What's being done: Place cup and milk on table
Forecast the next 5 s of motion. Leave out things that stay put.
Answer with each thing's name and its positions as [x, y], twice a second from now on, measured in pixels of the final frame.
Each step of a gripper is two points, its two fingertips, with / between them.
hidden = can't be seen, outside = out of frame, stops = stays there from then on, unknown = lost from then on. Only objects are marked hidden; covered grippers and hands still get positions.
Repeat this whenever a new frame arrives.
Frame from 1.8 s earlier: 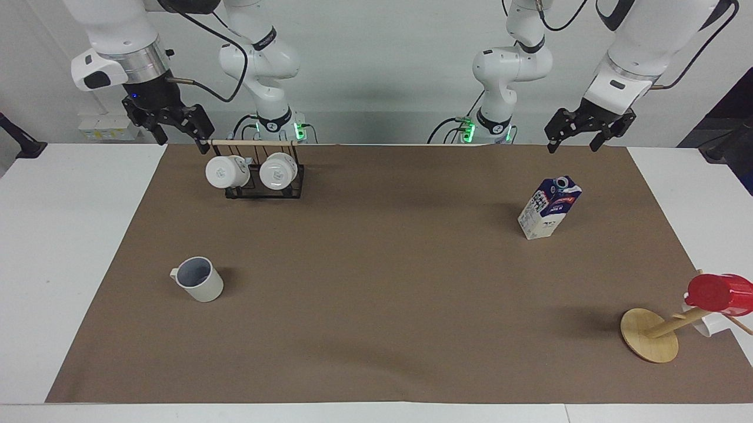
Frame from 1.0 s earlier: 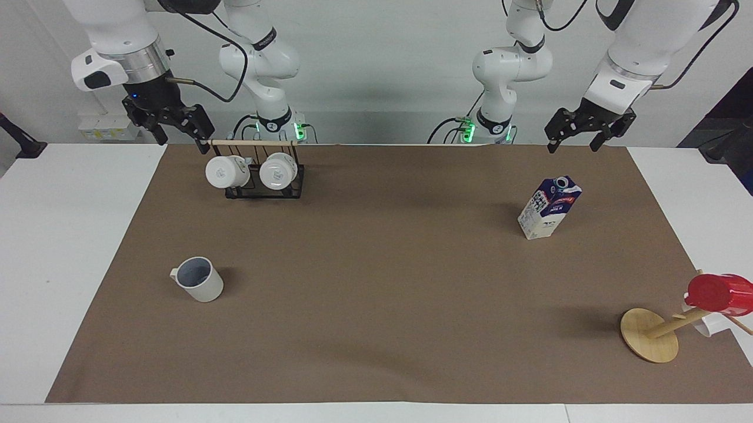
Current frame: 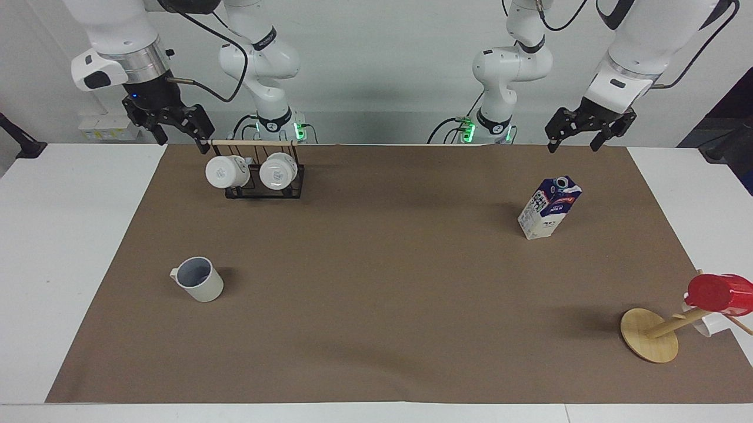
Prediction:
robot's right gripper: [165, 143]/[204, 151] [165, 143]/[204, 151] [165, 143]/[204, 151] [164, 142]/[204, 151] [154, 152]/[195, 159] [148, 212]/[188, 217] [140, 247]/[180, 251] [162, 265]/[200, 269] [182, 268]/[218, 270] [198, 279]/[233, 279] [209, 282]/[225, 282]

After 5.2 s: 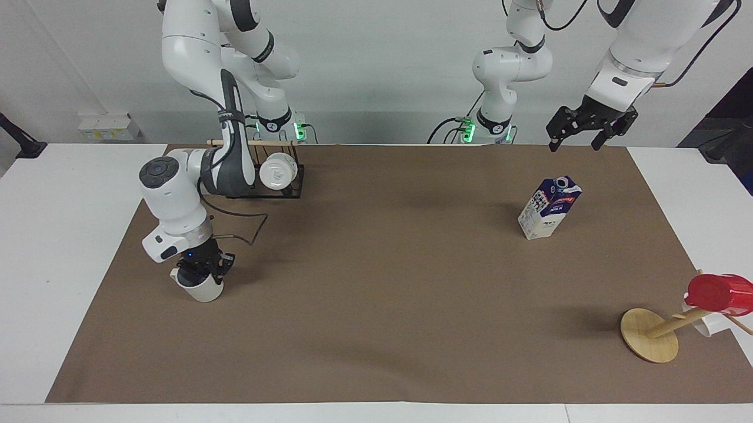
white mug with blue interior: [199, 280] [195, 281] [244, 266] [322, 244] [374, 223] [390, 224] stops
robot's left gripper: [555, 149]/[595, 146] [555, 149]/[595, 146] [555, 149]/[595, 146] [555, 148]/[594, 146] [556, 147]/[595, 145] [557, 147]/[596, 144] [548, 143]/[586, 139] [538, 141]/[574, 137] [540, 166]/[575, 163] [559, 182]/[593, 179] [555, 185]/[588, 182]
robot's right gripper: [214, 283]/[220, 283] [213, 282]/[214, 281] [267, 268]/[269, 268] [342, 241]/[344, 241] [393, 222]/[395, 222] [406, 226]/[408, 226] [407, 228]/[410, 228] [393, 221]/[422, 220] [307, 208]/[345, 214] [217, 204]/[255, 213] [164, 164]/[206, 173]

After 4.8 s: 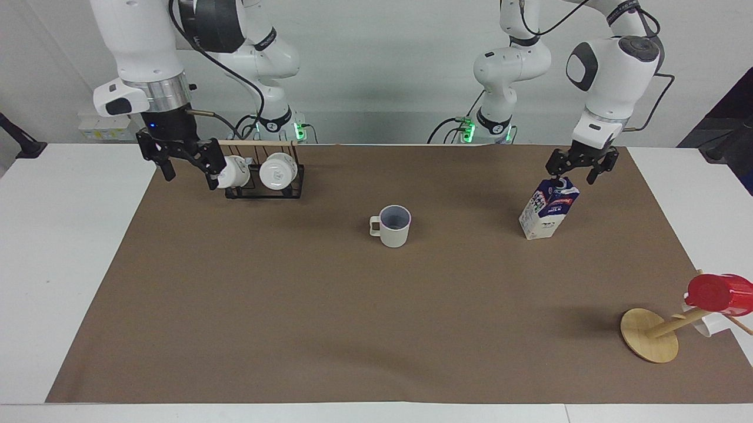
blue and white milk carton: [548, 208] [547, 209] [546, 208] [546, 207] [546, 207] [544, 209] [542, 210] [524, 210] [483, 210] [454, 213] [443, 216]
robot's left gripper: [556, 184]/[590, 182] [555, 186]/[589, 183] [555, 185]/[589, 183] [548, 188]/[579, 183] [542, 190]/[572, 184] [546, 191]/[566, 187] [549, 191]/[563, 189] [539, 191]/[552, 189] [479, 188]/[493, 187] [457, 197]/[472, 196] [442, 196]/[456, 196]
robot's right gripper: [172, 179]/[213, 187] [161, 149]/[204, 156] [175, 147]/[217, 153] stops

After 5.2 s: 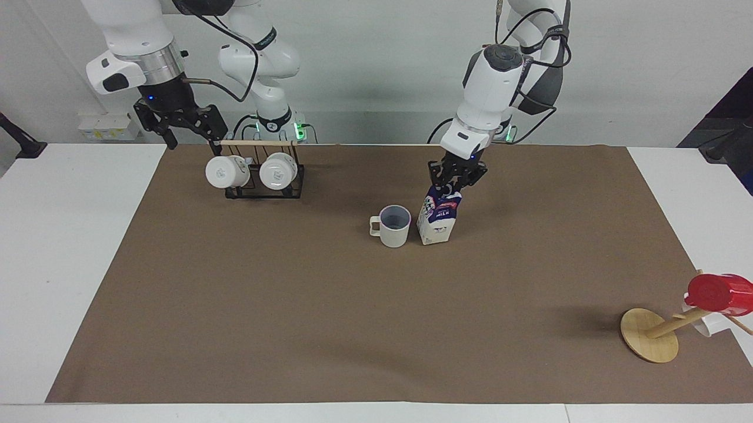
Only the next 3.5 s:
robot's left gripper: [439, 198]/[454, 197] [439, 200]/[453, 200] [435, 199]/[458, 198] [445, 176]/[481, 175] [509, 169]/[546, 169] [545, 158]/[582, 159] [557, 147]/[595, 147] [558, 146]/[597, 145]

